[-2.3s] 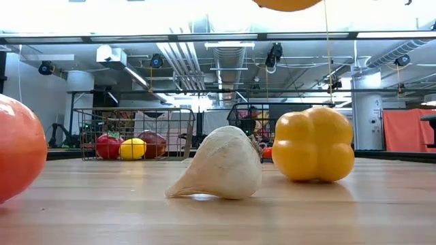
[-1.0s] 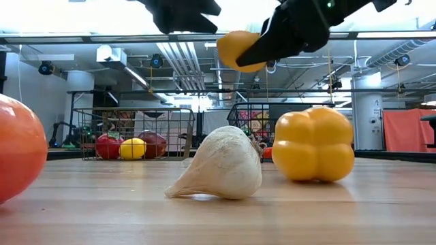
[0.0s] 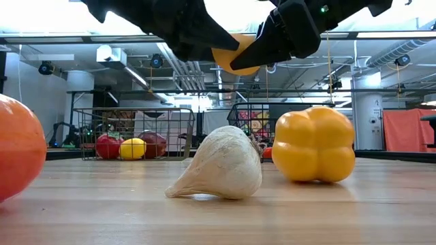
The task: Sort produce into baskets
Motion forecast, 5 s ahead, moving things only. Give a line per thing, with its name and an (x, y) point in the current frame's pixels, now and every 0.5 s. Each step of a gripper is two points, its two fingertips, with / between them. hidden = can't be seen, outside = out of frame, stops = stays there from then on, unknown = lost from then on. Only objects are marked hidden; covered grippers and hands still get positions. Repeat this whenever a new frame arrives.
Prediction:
yellow-orange fruit: (236, 56) (237, 55) (238, 55) (238, 53) (238, 45) (231, 52) (211, 67) (150, 94) (128, 113) (126, 120) (125, 122)
robot's left gripper: (233, 59)/(237, 47) (239, 58)/(242, 47) (239, 57)/(242, 50) (238, 57)/(240, 50) (237, 50)/(238, 43) (234, 47)/(236, 39) (211, 67)/(213, 66) (147, 96)/(151, 98) (124, 112)/(126, 115) (125, 119)/(127, 123) (123, 120)/(126, 125)
robot's right gripper: (233, 66)/(233, 63) (233, 65)/(233, 62) (234, 67)/(234, 64) (233, 62)/(235, 61) (235, 52)/(237, 54) (237, 57)/(240, 58) (251, 75)/(252, 67) (249, 74)/(253, 68) stops

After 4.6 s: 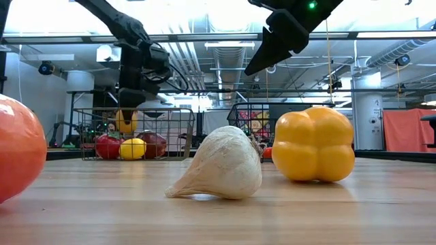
yellow-orange fruit: (126, 121) (125, 122) (126, 127) (128, 132) (125, 145) stops
robot's left gripper: (124, 119)/(127, 124) (123, 120)/(126, 125) (123, 120)/(126, 125) (124, 120)/(128, 125) (127, 121)/(132, 126) (146, 91)/(154, 89) (162, 47)/(170, 43) (157, 24)/(161, 13) (79, 26)/outside outside outside
robot's right gripper: (248, 73)/(252, 69) (248, 73)/(252, 69) (248, 73)/(252, 69) (248, 73)/(252, 69) (248, 73)/(252, 70) (251, 66)/(251, 64) (250, 46)/(243, 56) outside (328, 28)/(311, 68) (374, 39)/(347, 74) (348, 45)/(324, 73)

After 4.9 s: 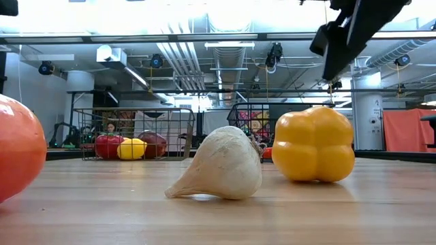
robot's right gripper: (352, 49)/(329, 77) (349, 44)/(323, 71) (340, 46)/(317, 70) (327, 39)/(305, 65) (318, 37)/(295, 65) (315, 40)/(294, 66) (315, 41)/(294, 67) (314, 47)/(294, 71) (318, 53)/(298, 77) (320, 58)/(300, 81) (317, 55)/(298, 79)

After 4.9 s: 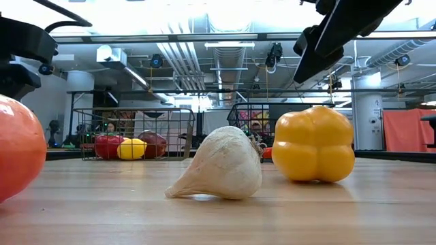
red-orange bell pepper: hidden hidden (35, 148) (41, 135) (80, 98) (162, 52) (221, 53) (243, 77) (255, 82) (253, 93) (251, 103)
robot's left gripper: outside (4, 145)/outside (20, 148)/outside (21, 148)/outside (65, 101)/(33, 99) (166, 45)/(163, 46) (216, 54)/(217, 54) (239, 74)/(239, 79) (251, 82)/(251, 85) (254, 98)/(254, 102) (250, 104)/(249, 107)
robot's right gripper: (317, 55)/(298, 79) (317, 55)/(297, 79) (317, 55)/(298, 79) (317, 56)/(298, 80) (319, 45)/(298, 71) outside/(293, 12) outside/(297, 3) outside outside outside/(311, 5) outside/(311, 5)

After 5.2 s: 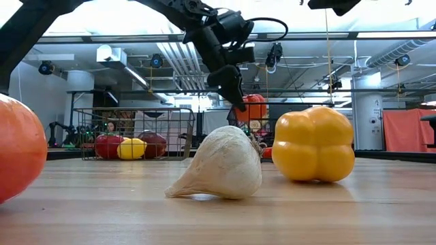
red-orange bell pepper: (250, 108) (250, 108) (253, 115) (255, 115) (258, 78) (261, 86) (263, 92) (259, 98) (252, 108) (251, 118) (252, 121)
robot's left gripper: (246, 106)/(245, 110) (246, 107)/(244, 110) (250, 113)/(249, 117) (252, 112)/(251, 116) (255, 77)/(254, 79) (256, 85)/(255, 87) (259, 93)/(259, 96) (251, 98)/(250, 103) (249, 103)/(247, 107) (249, 115)/(246, 120) (248, 118)/(246, 123)
robot's right gripper: outside/(311, 5) outside/(311, 5) outside/(311, 6) outside/(311, 7) (320, 30)/(312, 44) (315, 92)/(315, 92) (318, 103)/(318, 103) (319, 99)/(319, 99) stops

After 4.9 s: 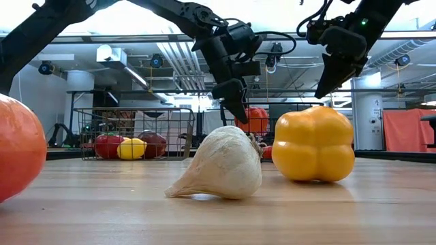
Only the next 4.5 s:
robot's left gripper: (248, 118)/(246, 123) (249, 117)/(247, 123) (252, 116)/(251, 121) (249, 114)/(249, 121) (245, 78)/(246, 77) (238, 57)/(237, 54) (201, 35)/(195, 27) (87, 46)/(69, 20) outside outside
robot's right gripper: (317, 96)/(317, 96) (317, 96)/(317, 96) (317, 96)/(317, 96) (317, 96)/(317, 96) (317, 96)/(317, 96) (317, 96)/(317, 96) (315, 90)/(315, 90) (309, 82)/(309, 82) (309, 81)/(309, 81) (314, 50)/(314, 50)

